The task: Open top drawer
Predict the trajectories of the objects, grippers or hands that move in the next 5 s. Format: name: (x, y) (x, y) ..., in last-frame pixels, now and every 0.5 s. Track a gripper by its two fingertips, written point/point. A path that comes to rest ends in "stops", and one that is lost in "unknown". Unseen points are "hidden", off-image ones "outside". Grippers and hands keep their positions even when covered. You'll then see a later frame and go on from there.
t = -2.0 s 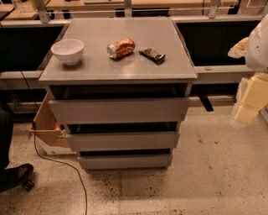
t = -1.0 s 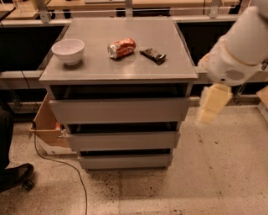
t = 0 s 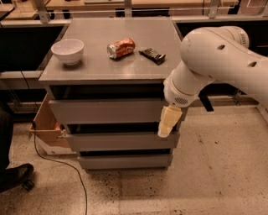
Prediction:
gray top drawer: (119, 105) (119, 105) (119, 105) (119, 105) (119, 105) (119, 105) (119, 105) (119, 108) (119, 114) (119, 119) (119, 121)
robot gripper with yellow fingers: (165, 83)/(162, 136) (160, 87)/(158, 141) (152, 91)/(150, 141) (144, 90)/(141, 137) (138, 89)/(133, 133) (134, 91)/(129, 131) (131, 93)/(124, 129) (125, 103)/(120, 124) (125, 111)/(122, 129) (126, 118)/(125, 134) (128, 118)/(131, 152)

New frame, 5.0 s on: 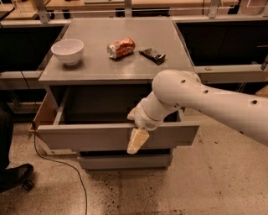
gray top drawer: (119, 121) (119, 121) (119, 121) (119, 121) (119, 121) (119, 122) (119, 127) (119, 133) (119, 138) (118, 141) (118, 144)
robot gripper with yellow fingers: (128, 118)/(131, 152) (130, 113)/(132, 148) (129, 112)/(130, 126) (126, 110)/(128, 112) (122, 113)/(124, 115) (121, 120)/(122, 121) (120, 128)/(122, 130) (121, 136)/(123, 138) (122, 144)/(125, 146) (124, 151)/(127, 153) (125, 158)/(128, 160)

